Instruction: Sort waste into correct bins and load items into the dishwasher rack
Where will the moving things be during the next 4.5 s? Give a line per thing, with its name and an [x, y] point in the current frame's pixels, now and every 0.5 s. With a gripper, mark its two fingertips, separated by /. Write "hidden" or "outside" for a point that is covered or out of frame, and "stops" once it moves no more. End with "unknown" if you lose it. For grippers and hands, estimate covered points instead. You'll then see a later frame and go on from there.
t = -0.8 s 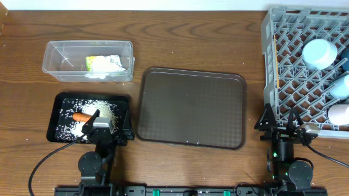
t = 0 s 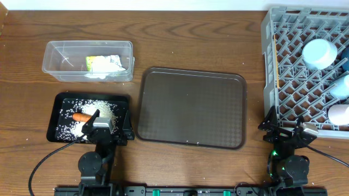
robot's right gripper: [273, 107]/[300, 116] [270, 107]/[299, 115] [265, 109]/[294, 113] [262, 110]/[293, 112] stops

